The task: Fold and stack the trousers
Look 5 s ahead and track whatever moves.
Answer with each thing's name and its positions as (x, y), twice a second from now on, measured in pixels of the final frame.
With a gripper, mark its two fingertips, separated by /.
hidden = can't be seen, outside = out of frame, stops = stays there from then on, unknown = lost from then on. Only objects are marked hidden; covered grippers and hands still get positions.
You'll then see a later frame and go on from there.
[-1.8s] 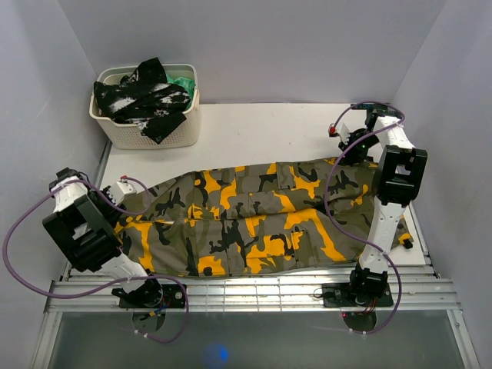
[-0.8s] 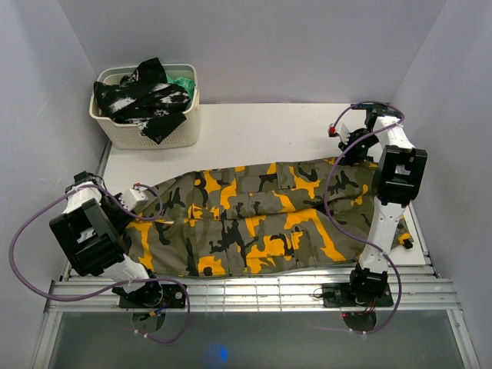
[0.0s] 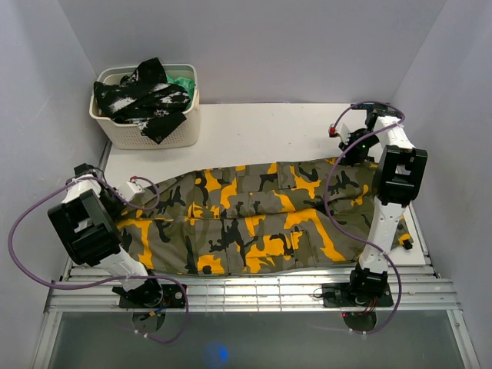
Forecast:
orange and green camouflage trousers: (262, 216) (257, 208) (256, 215) (257, 226) (254, 219) (249, 207) (246, 202) (250, 204) (253, 205) stops
robot's left gripper: (114, 221)/(114, 221) (98, 176)/(98, 176) (90, 176)/(90, 176) (116, 251)/(116, 251) (106, 243)/(106, 243) (99, 202)/(99, 202) (83, 199)/(83, 199) (92, 224)/(95, 225) (72, 195)/(93, 206) (126, 200)/(140, 208) (130, 208)/(144, 219)
robot's right gripper: (348, 164)/(348, 164) (359, 152)/(359, 152) (384, 171)/(384, 171) (379, 225)/(379, 225) (373, 216)/(373, 216) (366, 200)/(366, 200) (366, 202)/(366, 202) (367, 222)/(367, 220) (388, 209)/(396, 187) (368, 193)/(377, 184) (361, 210)/(367, 199)

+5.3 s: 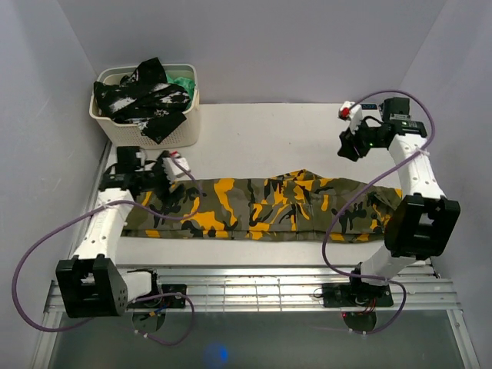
robot's left gripper: (176, 173)/(185, 194) (274, 198)/(278, 219) (292, 205)/(299, 223) (301, 219)/(306, 229) (303, 230)/(303, 230) (301, 240)/(301, 240) (301, 240)/(301, 240) (301, 241)/(301, 241) (298, 243)/(298, 243) (298, 243)/(300, 246) (219, 165)/(231, 170)
robot's right gripper: (337, 154)/(343, 146) (301, 173)/(308, 168) (303, 174)/(306, 172) (304, 177)/(304, 177) (305, 170)/(305, 170) (304, 161)/(307, 159) (309, 179)/(316, 173) (308, 188)/(310, 185) (307, 180)/(307, 180) (305, 172)/(311, 168) (312, 180)/(322, 169)

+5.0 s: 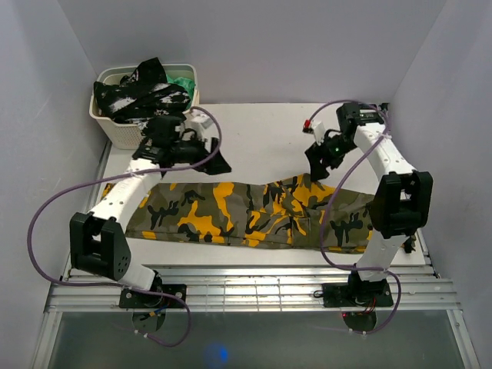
orange and green camouflage trousers: (259, 214) (276, 207) stops
robot's left gripper: (218, 165)/(231, 170) (121, 195)/(136, 191) (115, 209)/(126, 203) (115, 210)/(126, 203) (114, 210)/(126, 202) (116, 214)/(128, 206) (113, 220)/(126, 213) (121, 218)/(121, 218) (112, 206)/(112, 206) (119, 214)/(119, 214) (108, 217)/(122, 210)
robot's right gripper: (312, 181)/(322, 169) (342, 203)/(351, 196) (254, 181)/(259, 167) (219, 215)/(220, 205) (213, 224)/(214, 213) (213, 225)/(213, 217) (213, 221)/(213, 221) (213, 218)/(213, 218) (211, 217)/(211, 217) (214, 236)/(214, 232) (261, 182)/(269, 168)

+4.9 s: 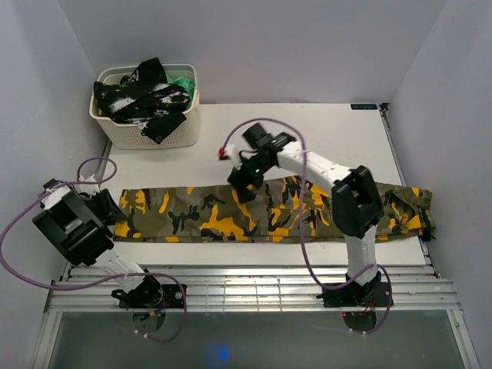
orange and green camouflage trousers: (277, 210) (276, 210) (275, 210) (257, 207) (250, 206) (254, 204) (271, 203) (284, 204) (289, 204) stops
robot's left gripper: (118, 221)/(126, 217) (110, 214)/(124, 207) (126, 213)/(126, 213) (101, 213)/(101, 213) (96, 211)/(96, 211) (113, 181)/(113, 181) (186, 172)/(186, 172) (244, 188)/(244, 188) (265, 198)/(265, 198) (272, 203)/(286, 205) (243, 169)/(262, 175)
robot's right gripper: (239, 203)/(245, 187) (336, 186)/(347, 179) (347, 208)/(356, 203) (337, 194)/(349, 187) (365, 181)/(371, 179) (344, 203)/(349, 201) (344, 203)/(348, 201) (344, 203)/(348, 201) (344, 203)/(348, 201) (340, 201)/(345, 200) (308, 189)/(316, 186)

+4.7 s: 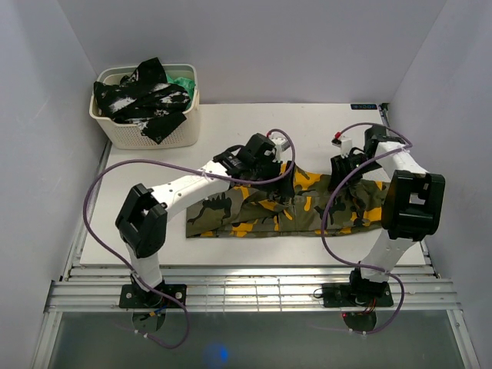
robot's left gripper: (273, 189)/(293, 195) (232, 174)/(247, 182) (245, 190)/(253, 202) (258, 205)/(261, 214) (265, 225)/(266, 240) (251, 212)/(255, 229) (225, 193)/(235, 204) (187, 194)/(201, 195) (185, 178)/(197, 182) (200, 173)/(205, 184) (212, 176)/(215, 188)
robot's right gripper: (328, 190)/(334, 187) (299, 188)/(308, 187) (285, 196)/(292, 199) (285, 197)/(287, 198) (285, 192)/(286, 193) (282, 199)/(290, 204) (280, 194)/(282, 195) (279, 189)/(279, 189) (286, 198)/(286, 198) stops

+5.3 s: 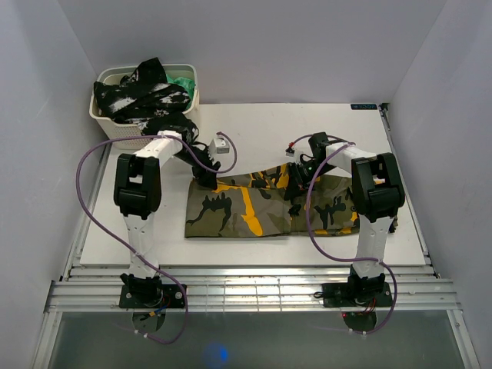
orange and green camouflage trousers: (290, 204) (290, 204) (287, 203) (285, 203) (284, 203) (284, 203) (281, 203) (260, 197) (243, 193) (242, 192) (248, 192)
robot's left gripper: (214, 177)/(218, 188) (214, 187)/(214, 187) (206, 183)/(206, 183) (204, 182)/(204, 182) (192, 171)/(198, 181) (175, 204)/(186, 200) (185, 209)/(190, 203) (176, 197)/(176, 197) (162, 164)/(162, 164) (210, 159)/(210, 159) (252, 167)/(252, 167)
robot's right gripper: (285, 199)/(285, 199) (284, 198)/(284, 198) (279, 191)/(279, 191) (276, 190)/(276, 190) (271, 186)/(282, 183) (271, 205)/(276, 201) (268, 214)/(272, 212) (266, 201)/(275, 196) (318, 182)/(330, 181) (313, 199)/(325, 203) (311, 204)/(311, 204)

